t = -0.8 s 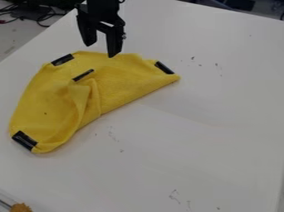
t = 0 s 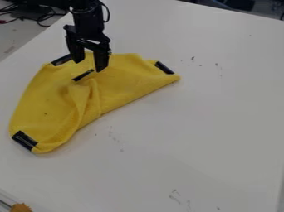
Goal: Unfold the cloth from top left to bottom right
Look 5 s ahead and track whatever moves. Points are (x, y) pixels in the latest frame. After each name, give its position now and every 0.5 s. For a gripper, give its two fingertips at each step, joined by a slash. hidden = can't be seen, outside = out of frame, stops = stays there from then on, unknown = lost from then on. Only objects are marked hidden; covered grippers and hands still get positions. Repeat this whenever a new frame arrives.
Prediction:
yellow cloth with black tape: (81, 95) (81, 95) (81, 95) (81, 95) (81, 95) (81, 95) (81, 95) (81, 95) (82, 97) (84, 101) (86, 105)
black robot gripper: (79, 62)/(99, 72) (76, 69)/(92, 75) (80, 78)/(83, 79) (78, 80)/(84, 81) (74, 79)/(88, 84) (77, 80)/(85, 83) (79, 81)/(83, 82) (85, 75)/(88, 76) (99, 81)/(102, 83) (119, 106)/(123, 107) (125, 121)/(130, 122)

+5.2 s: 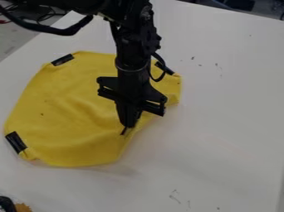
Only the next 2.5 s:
yellow cloth with black tape: (86, 107) (87, 113) (90, 116) stops
black robot gripper: (126, 127)/(131, 128) (124, 144)/(131, 147) (117, 149)/(143, 154) (117, 149)/(153, 157) (123, 148)/(158, 157) (127, 148)/(162, 156)

